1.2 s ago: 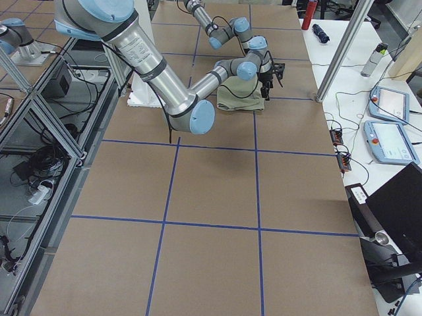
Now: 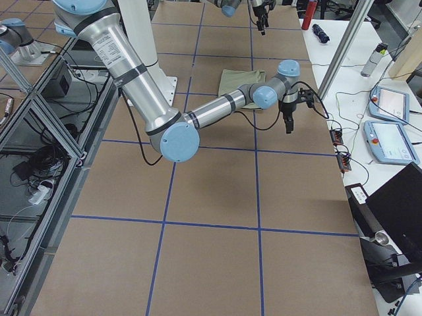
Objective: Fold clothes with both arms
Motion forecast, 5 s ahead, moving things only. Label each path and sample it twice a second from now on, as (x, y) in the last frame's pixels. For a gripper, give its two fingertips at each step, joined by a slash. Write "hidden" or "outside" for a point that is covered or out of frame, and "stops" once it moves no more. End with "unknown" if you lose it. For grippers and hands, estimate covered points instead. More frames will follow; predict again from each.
robot's left gripper: (266, 24)/(262, 31) outside/(257, 5) outside/(247, 1) outside/(240, 1) outside stops
robot's right gripper: (287, 126)/(292, 140) (280, 170)/(288, 190) (252, 204)/(256, 227) (244, 206)/(246, 230) (231, 216)/(234, 240) (226, 218)/(228, 242) (226, 214)/(228, 238) (228, 210)/(230, 235) (227, 204)/(229, 228) stops

